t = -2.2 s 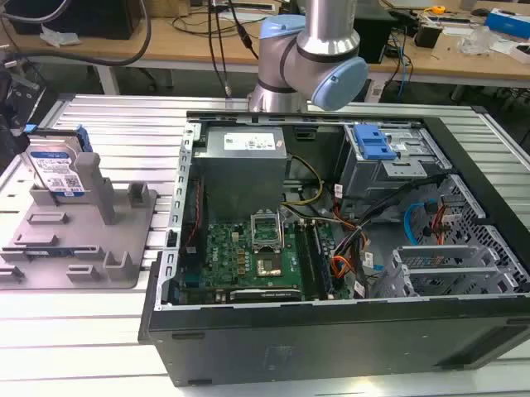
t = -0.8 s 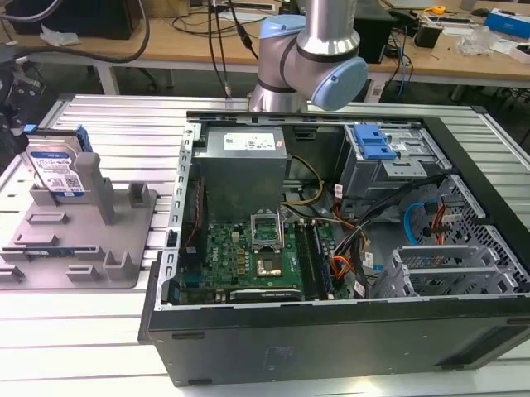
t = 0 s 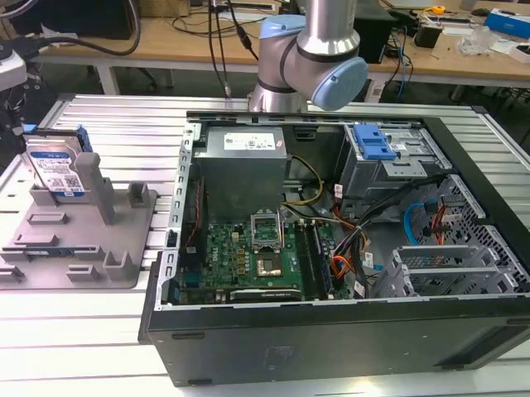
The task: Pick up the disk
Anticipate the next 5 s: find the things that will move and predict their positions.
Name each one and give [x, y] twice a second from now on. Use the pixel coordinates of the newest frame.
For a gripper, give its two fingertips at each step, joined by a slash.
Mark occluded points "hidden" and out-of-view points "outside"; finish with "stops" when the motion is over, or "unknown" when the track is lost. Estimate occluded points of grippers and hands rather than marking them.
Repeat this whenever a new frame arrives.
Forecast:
robot gripper: [22, 152]/[8, 157] [22, 154]/[7, 158] [22, 155]/[5, 158] [23, 156]/[3, 160] [28, 152]/[4, 163] [33, 149]/[4, 167] [36, 147]/[5, 169] [36, 148]/[7, 171] [36, 148]/[12, 171] [38, 146]/[17, 170] [39, 143]/[21, 166]

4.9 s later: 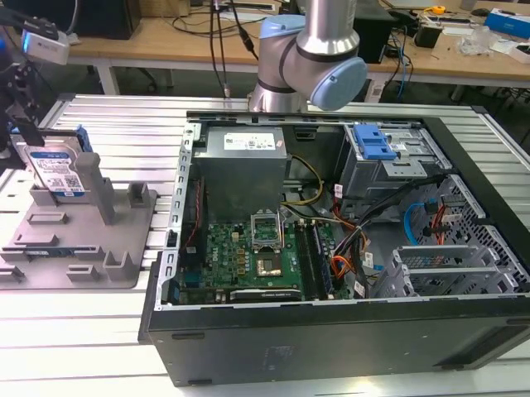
robot gripper: [40, 145]/[22, 168] [36, 136]/[17, 158] [31, 127]/[13, 148] [27, 119]/[9, 138] [25, 112]/[6, 131] [26, 108]/[5, 127] [26, 107]/[5, 126] [26, 110]/[6, 128] [26, 112]/[6, 131] [27, 115]/[8, 133] [28, 119]/[13, 136]

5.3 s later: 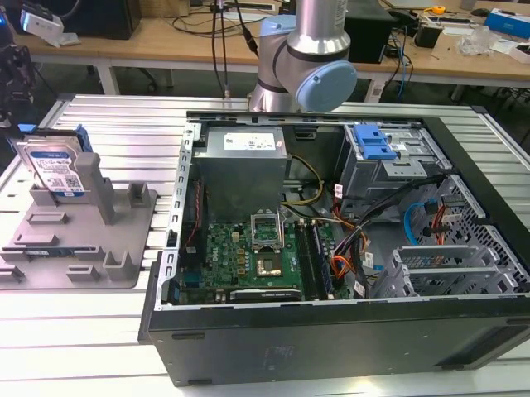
robot gripper: [29, 121]/[16, 137] [30, 124]/[18, 140] [32, 127]/[20, 143] [33, 129]/[22, 146] [35, 132]/[24, 149] [36, 134]/[25, 151] [36, 136]/[26, 153] stops

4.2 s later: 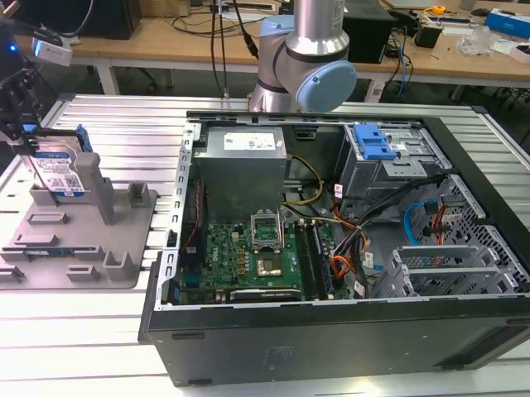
hard disk in blue caddy: [58, 165] [58, 165] [58, 165] [58, 165] [58, 165] [58, 165] [58, 165] [58, 165] [57, 163] [54, 157] [46, 139]
robot gripper: [37, 139]/[28, 155] [37, 139]/[29, 155] [37, 139]/[29, 155] [37, 140]/[30, 155] [37, 141]/[30, 155] [37, 141]/[30, 155] [36, 142]/[31, 156] [36, 144]/[31, 155] [35, 141]/[30, 152] [31, 134]/[26, 145] [21, 113]/[15, 124]

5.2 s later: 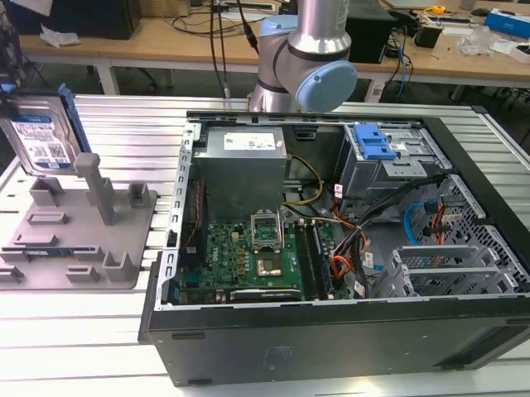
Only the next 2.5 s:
hard disk in blue caddy: [42, 132] [33, 113] [24, 93] [16, 77] [10, 63] [6, 57]

